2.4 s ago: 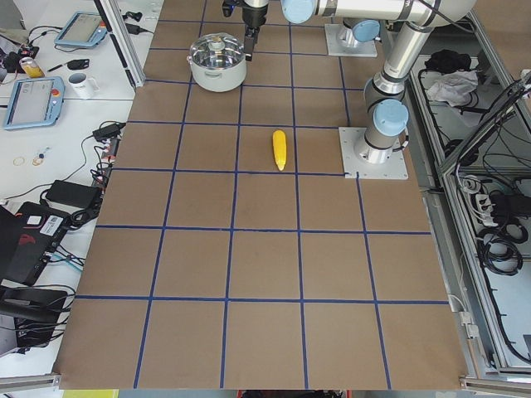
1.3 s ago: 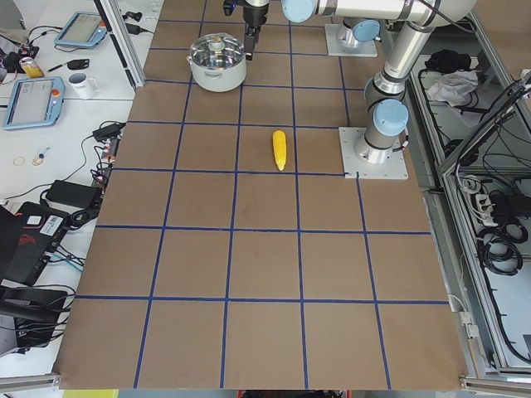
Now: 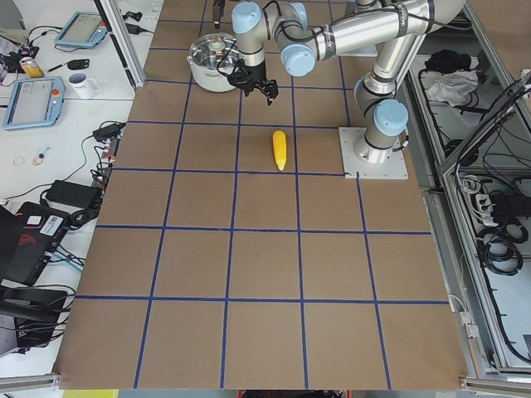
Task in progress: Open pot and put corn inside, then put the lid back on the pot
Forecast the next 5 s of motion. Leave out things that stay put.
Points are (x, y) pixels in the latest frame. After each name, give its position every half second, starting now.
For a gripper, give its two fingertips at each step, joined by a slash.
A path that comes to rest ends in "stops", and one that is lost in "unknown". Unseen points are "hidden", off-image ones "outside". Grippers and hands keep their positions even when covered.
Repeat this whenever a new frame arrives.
yellow corn cob: (280, 149) (280, 149) (280, 149) (280, 149) (281, 150) (281, 150) (272, 146) (263, 143) (244, 117) (221, 83) (209, 59)
glass pot lid: (217, 50) (217, 50) (217, 50) (217, 50) (217, 50) (218, 47) (228, 28) (237, 10) hidden hidden hidden
robot's left gripper: (270, 105)/(249, 98) (280, 115)/(257, 114) (283, 128)/(261, 131) (290, 143)/(268, 146) (294, 148)/(274, 151) (292, 149)/(277, 152) (287, 150)/(279, 151) (272, 146)/(264, 146) (247, 124)/(238, 124) (222, 86)/(213, 85) (213, 55)/(205, 54)
robot's right gripper: (216, 29)/(219, 17) (209, 45)/(214, 33) (211, 49)/(215, 38) (211, 49)/(216, 38) (212, 48)/(215, 40) (211, 47)/(214, 40) (212, 28)/(215, 21) (228, 4)/outside outside stops

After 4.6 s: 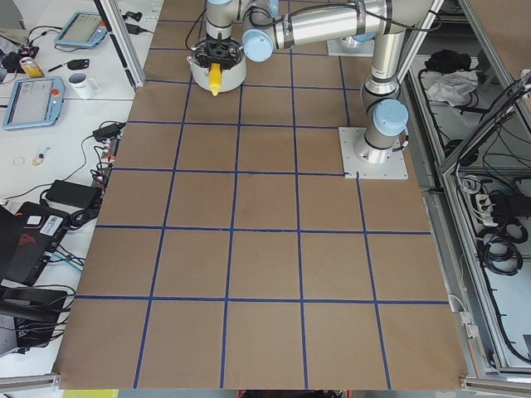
yellow corn cob: (216, 75) (207, 55) (203, 42) (207, 45) (212, 48) (214, 50) (215, 51) (215, 57) (215, 62) stops
robot's left gripper: (219, 77)/(210, 77) (211, 52)/(203, 50) (206, 40)/(197, 39) (212, 43)/(204, 42) (215, 49)/(207, 48) (216, 50)/(209, 49) (219, 52)/(211, 52) (221, 55)/(213, 55) (224, 51)/(205, 49) (220, 40)/(198, 36) (213, 53)/(189, 48)

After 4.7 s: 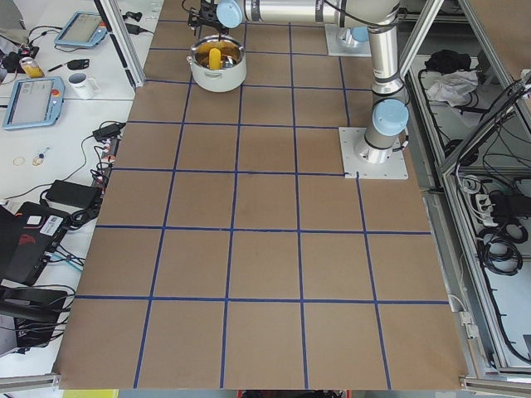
glass pot lid: hidden hidden hidden (219, 39) (218, 43) (218, 47) stops
robot's left gripper: (216, 42)/(194, 37) (217, 63)/(193, 58) (229, 76)/(208, 66) (232, 69)/(221, 53) (239, 69)/(236, 53) (246, 70)/(246, 54) stops
robot's right gripper: outside outside (223, 4)/outside (214, 36)/(218, 30) (213, 41)/(217, 35) (213, 44)/(217, 37) stops

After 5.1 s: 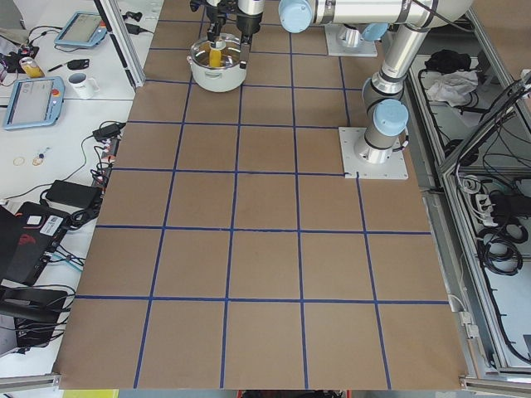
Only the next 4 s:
robot's right gripper: (213, 47)/(216, 40) (212, 47)/(216, 40) (211, 46)/(215, 40) (211, 46)/(214, 40) (212, 47)/(215, 41) (211, 47)/(216, 38) (218, 27)/(223, 14) outside outside

